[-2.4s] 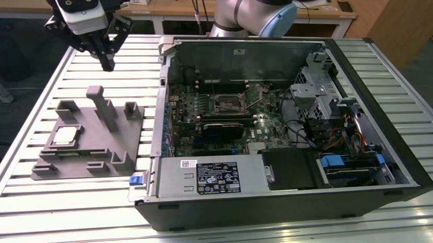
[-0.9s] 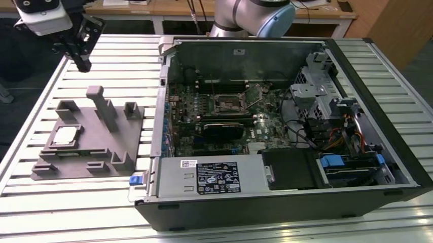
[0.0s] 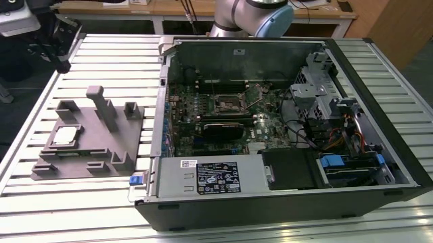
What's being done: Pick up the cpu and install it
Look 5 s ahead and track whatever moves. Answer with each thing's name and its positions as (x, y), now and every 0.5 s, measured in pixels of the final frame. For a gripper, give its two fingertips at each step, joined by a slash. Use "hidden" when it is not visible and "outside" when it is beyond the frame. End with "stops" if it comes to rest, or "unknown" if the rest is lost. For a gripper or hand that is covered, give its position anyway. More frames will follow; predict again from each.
gripper: (70, 78)/(69, 78) (59, 78)/(59, 78) (49, 79)/(48, 79) (39, 79)/(39, 79) (31, 80)/(31, 80) (28, 81)/(28, 81) (30, 83)/(29, 83) (31, 90)/(30, 90) (32, 94)/(32, 94) (39, 98)/(30, 97) (46, 100)/(28, 100)

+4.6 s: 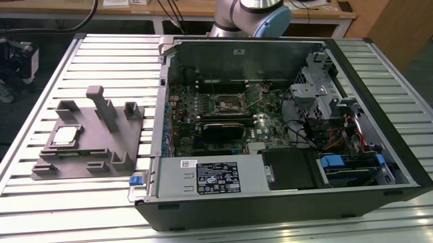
gripper: (41, 98)/(29, 98) (47, 101)/(26, 101) (53, 103)/(24, 103) (57, 105)/(24, 105) (59, 108)/(26, 108) (61, 110)/(28, 111) (62, 112)/(30, 113) (64, 114)/(32, 116) (66, 116)/(34, 118) (68, 119)/(37, 121) (70, 122)/(39, 123)

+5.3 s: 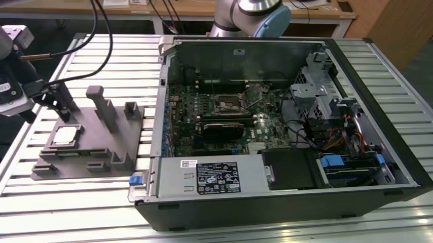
gripper: (71, 123)/(40, 124) (72, 126)/(42, 127) (74, 128)/(44, 129) (74, 129)/(45, 130) (75, 130)/(46, 131) (76, 131)/(47, 131) (77, 132)/(48, 133) (79, 134)/(51, 135) (80, 136)/(52, 137) stops

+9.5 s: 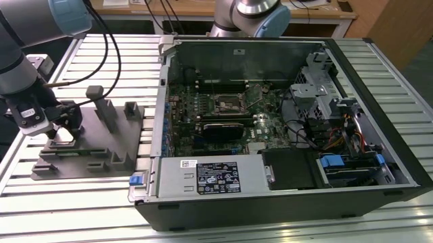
silver square CPU: (65, 135) (65, 135) (64, 134) (63, 133) (62, 132) (60, 130) (59, 129) (58, 128) (57, 127) stops
gripper: (79, 138)/(58, 139) (79, 138)/(58, 139) (78, 139)/(60, 139) (78, 138)/(59, 139) (76, 136)/(57, 136) (76, 135)/(57, 136) (75, 135)/(56, 135) (73, 132)/(54, 132) (72, 130)/(52, 131) stops

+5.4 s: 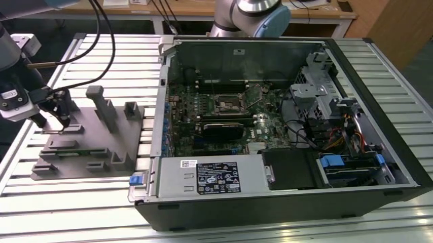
silver square CPU: (53, 124) (53, 123) (52, 122) (51, 121) (51, 121) (50, 120) (49, 118) (48, 117) (46, 116) (45, 114) (44, 113)
gripper: (70, 128)/(50, 128) (69, 127)/(49, 128) (69, 127)/(49, 127) (68, 126)/(48, 127) (68, 126)/(48, 126) (67, 124)/(47, 125) (66, 123)/(46, 124) (65, 122)/(44, 122) (64, 120)/(43, 121) (63, 119)/(42, 120) (62, 118)/(41, 118)

